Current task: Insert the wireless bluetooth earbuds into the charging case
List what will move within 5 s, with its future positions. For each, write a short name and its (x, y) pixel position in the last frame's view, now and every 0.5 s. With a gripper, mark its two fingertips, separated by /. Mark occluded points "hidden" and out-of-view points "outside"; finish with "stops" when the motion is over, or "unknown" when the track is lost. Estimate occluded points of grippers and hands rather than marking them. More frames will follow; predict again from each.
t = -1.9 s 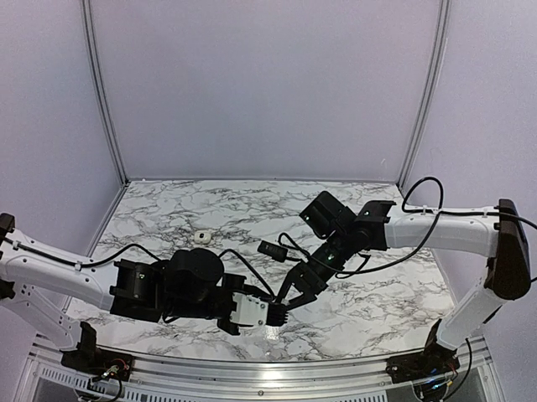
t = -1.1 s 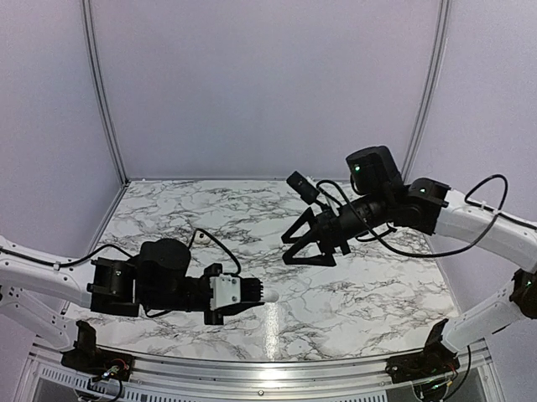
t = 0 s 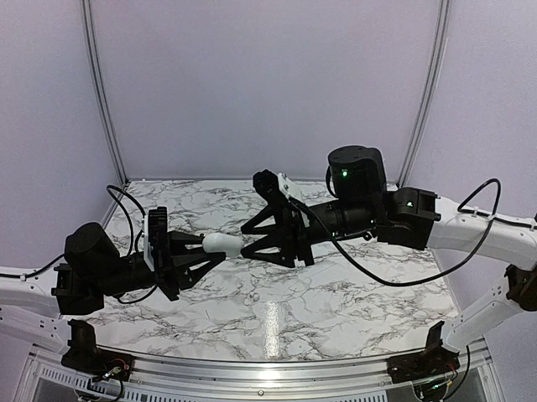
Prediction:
white charging case: (223, 245) (223, 242) (225, 244) (227, 250) (228, 255) (228, 257) (229, 258) (229, 259) (230, 260) (228, 259) (221, 257)
robot's left gripper: (220, 242)/(223, 254) (220, 241)/(223, 253) (223, 242)/(226, 254) (222, 248)/(225, 265) (225, 252)/(229, 272) (227, 255)/(230, 271) (227, 255)/(230, 271) (227, 253)/(230, 271) (228, 257)/(231, 271) (227, 256)/(230, 269) (221, 257)/(223, 270)
robot's right gripper: (242, 254)/(243, 232) (236, 259)/(235, 241) (231, 261)/(230, 249) (234, 267)/(233, 256) (235, 270)/(234, 259) (236, 272)/(235, 260) (235, 272)/(235, 261) (236, 274)/(236, 263) (237, 274)/(236, 263) (236, 279)/(235, 257) (230, 269)/(230, 245)

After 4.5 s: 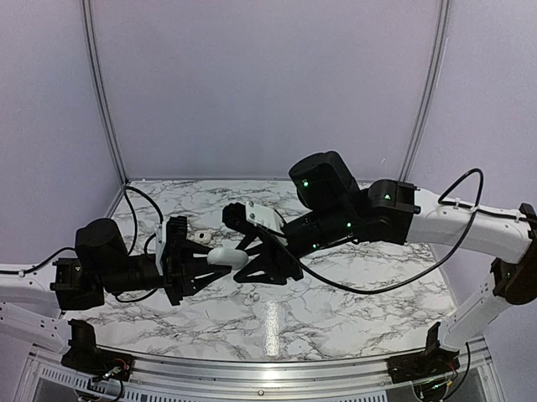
white charging case: (228, 259) (221, 257) (219, 256) (220, 260) (213, 266) (209, 275) (207, 282) (206, 288) (205, 294) stops
robot's left gripper: (227, 256)/(229, 269) (220, 256)/(222, 270) (219, 260)/(221, 273) (219, 261)/(221, 274) (213, 267)/(216, 278) (206, 276)/(208, 288) (204, 278)/(206, 291) (203, 288)/(203, 302) (205, 294)/(204, 307) stops
robot's right gripper: (236, 280)/(235, 256) (230, 268)/(230, 244) (231, 252)/(233, 233) (231, 245)/(233, 223) (248, 217)/(250, 193) (264, 221)/(271, 214) (269, 271)/(274, 264) (265, 285)/(270, 277) (260, 282)/(264, 275) (256, 285)/(261, 279) (257, 292)/(261, 287)

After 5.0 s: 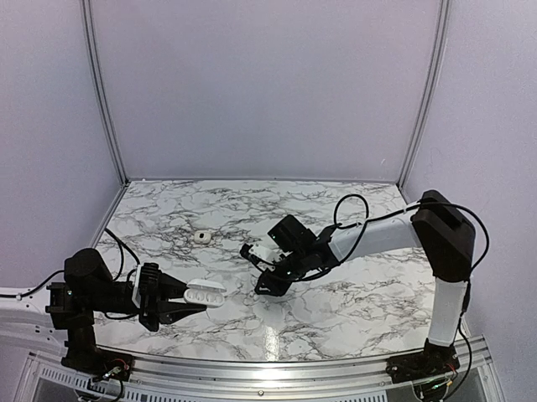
white earbud 1: (251, 298) (251, 298) (251, 298) (250, 299) (255, 282) (251, 257) (217, 273) (194, 289) (191, 288) hidden hidden
robot's right gripper: (257, 292)/(261, 287) (253, 294)/(257, 289) (251, 295)/(253, 292) (250, 296)/(250, 295) (253, 289)/(253, 288) (272, 236)/(272, 235) (215, 271)/(215, 270) (198, 286)/(198, 285) (194, 282)/(194, 281) (195, 287)/(195, 286) (192, 292)/(192, 291)

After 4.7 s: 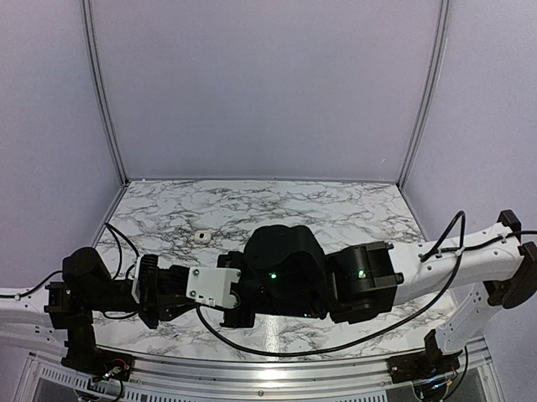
robot's right gripper: (192, 289)/(192, 288) (191, 296)/(191, 290) (191, 299)/(193, 285) (199, 293)/(200, 288) (200, 288)/(200, 287) (239, 233)/(246, 215) (294, 209)/(302, 204) (296, 243)/(303, 240) (292, 245)/(299, 242) (288, 244)/(294, 241) (284, 245)/(291, 242)

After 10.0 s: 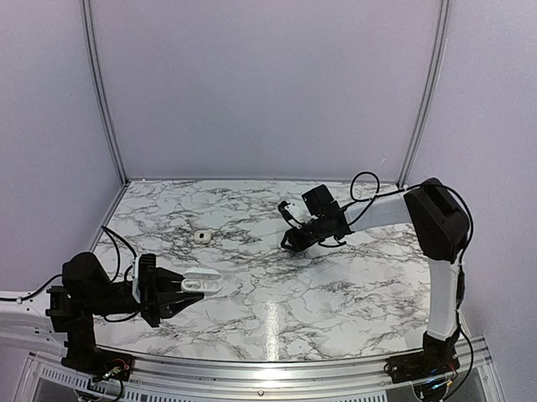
white charging case: (201, 281) (201, 281) (201, 283) (201, 291) stops
white earbud 1: (191, 284) (191, 284) (191, 286) (191, 293) (192, 294) (192, 295) (191, 294) (190, 293) (191, 292) (192, 292) hidden
white earbud 2: (283, 249) (280, 249) (278, 245) (248, 252) (218, 293) (206, 292) (207, 294) (209, 294) (210, 294) (211, 294) hidden
robot's left gripper: (200, 282)/(202, 294) (200, 282)/(201, 294) (200, 283)/(201, 296) (201, 291)/(201, 304) (202, 293)/(201, 305) (202, 293)/(202, 306) (201, 291)/(201, 304) (200, 291)/(200, 303) (202, 291)/(202, 304) (201, 291)/(202, 303) (203, 287)/(203, 300)
robot's right gripper: (283, 246)/(289, 243) (281, 248)/(282, 247) (283, 233)/(283, 232) (254, 251)/(254, 249) (219, 298)/(219, 297) (210, 294)/(210, 293) (213, 295)/(213, 293) (213, 303)/(213, 291) (214, 305)/(214, 282) (215, 303)/(218, 258) (210, 317)/(209, 283)

